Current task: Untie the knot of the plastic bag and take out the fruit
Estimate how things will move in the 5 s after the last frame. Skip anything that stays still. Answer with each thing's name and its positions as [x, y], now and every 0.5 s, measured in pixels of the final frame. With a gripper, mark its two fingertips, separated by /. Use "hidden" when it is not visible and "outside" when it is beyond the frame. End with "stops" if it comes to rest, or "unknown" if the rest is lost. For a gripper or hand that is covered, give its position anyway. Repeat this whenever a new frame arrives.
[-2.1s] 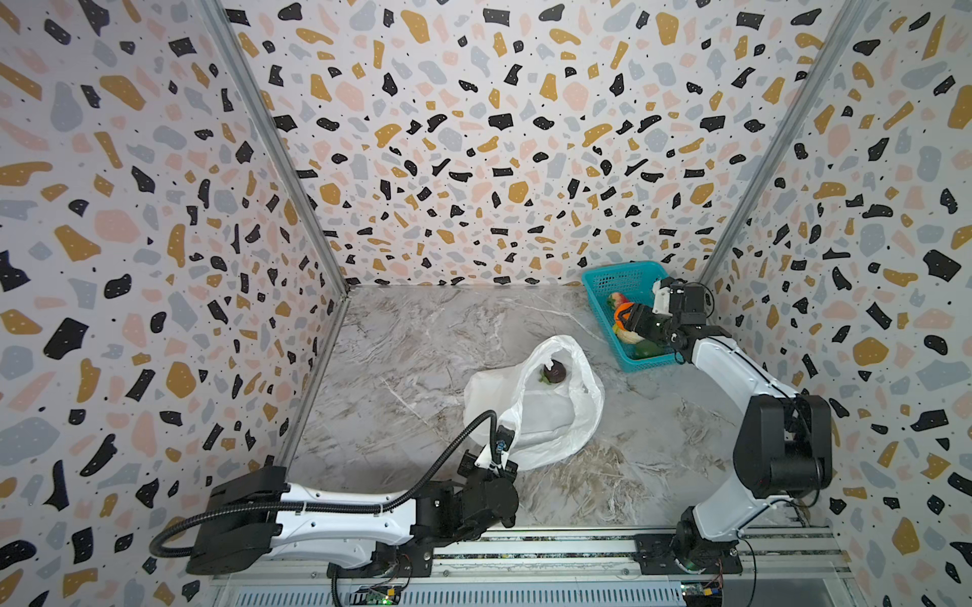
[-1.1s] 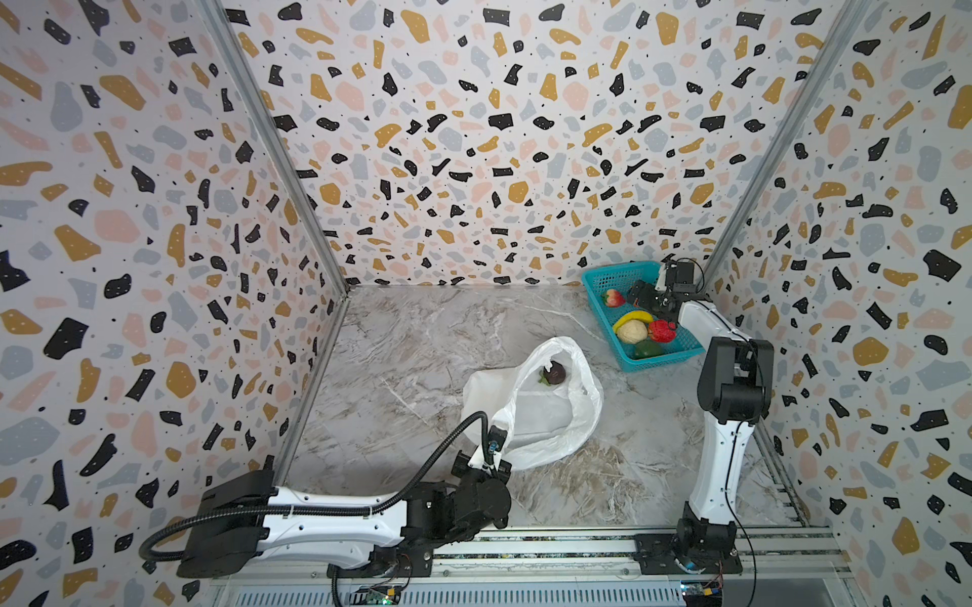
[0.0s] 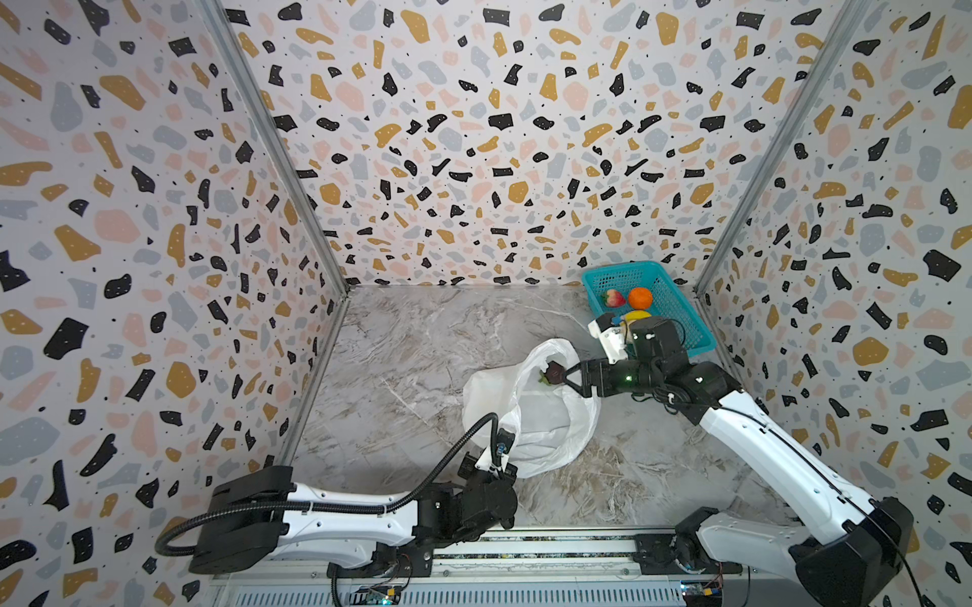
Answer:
white plastic bag: [533, 408] [533, 408] [533, 407] [533, 405] [533, 402] [528, 402] [529, 401] [533, 400] [533, 396] [529, 395] [518, 395]
right gripper: [565, 382]/[566, 370] [538, 431]/[541, 420] [532, 423]/[534, 407] [534, 407]/[537, 392] [540, 390]/[545, 376] [538, 385]/[543, 371] [538, 387]/[543, 373] [547, 386]/[552, 373] [554, 380]/[558, 368] [552, 377]/[556, 364] [544, 368]/[548, 355]

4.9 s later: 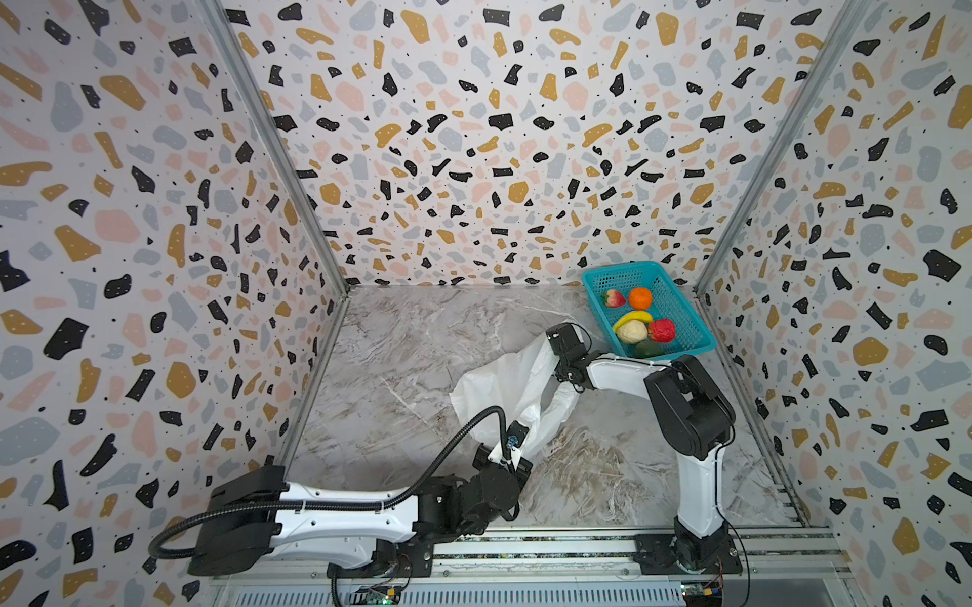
white plastic bag: [518, 395] [522, 395] [544, 400] [557, 408] stops
dark purple mangosteen: hidden hidden hidden [559, 404] [583, 377] [607, 350] [623, 323] [627, 302] [611, 300] [611, 308] [612, 310]
right gripper: [544, 369]/[548, 355] [544, 375]/[549, 364] [547, 406]/[551, 394] [553, 412]/[556, 398] [579, 385]/[582, 371] [604, 358]/[607, 344] [618, 330]/[623, 316] [620, 308]/[627, 294] [607, 305]/[615, 290] [620, 302]/[630, 282] [596, 363]/[601, 350]

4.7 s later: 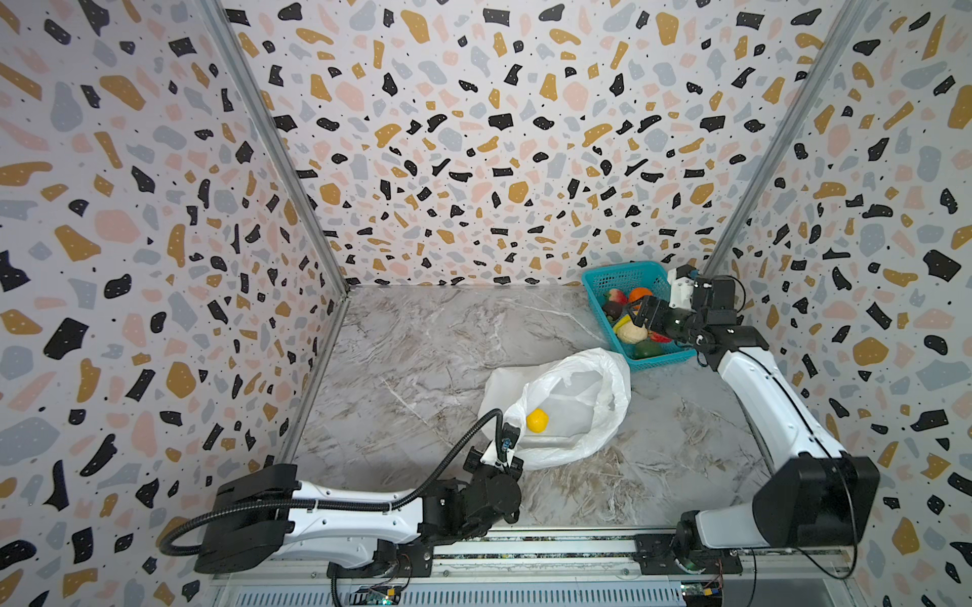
yellow lemon: [536, 420] [536, 420] [536, 420] [536, 422] hidden hidden hidden [533, 419] [539, 416] [556, 407] [604, 361]
right gripper: [627, 316]/[638, 299] [568, 404]/[568, 395] [539, 431]/[542, 420] [544, 452]/[547, 440] [533, 437]/[534, 423] [527, 429]/[528, 414] [525, 427]/[528, 414] [525, 423]/[528, 411] [532, 422]/[536, 410] [548, 413]/[554, 399] [596, 367]/[602, 354]

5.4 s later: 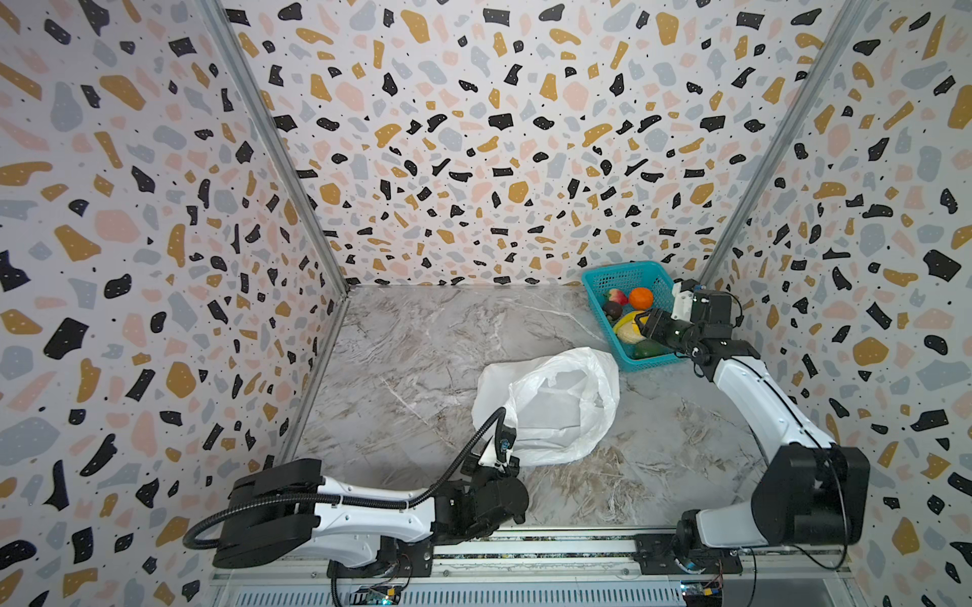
white plastic bag: [548, 407] [548, 407] [548, 406] [537, 397] [509, 368] [490, 343] stops
yellow lemon: [646, 322] [645, 302] [632, 303] stops
left gripper: [492, 445]/[498, 446] [492, 444]/[498, 445] [491, 442]/[497, 443] [482, 425]/[488, 427] [469, 395]/[475, 397] [462, 382]/[485, 384] [435, 382]/[479, 383] [384, 384]/[430, 379] [362, 383]/[408, 376] stops
right gripper: [638, 328]/[644, 314] [638, 304]/[647, 290] [630, 301]/[639, 286] [627, 313]/[637, 297] [626, 342]/[633, 325] [626, 358]/[630, 341] [626, 359]/[641, 348] [627, 367]/[660, 364] [630, 374]/[670, 373] stops

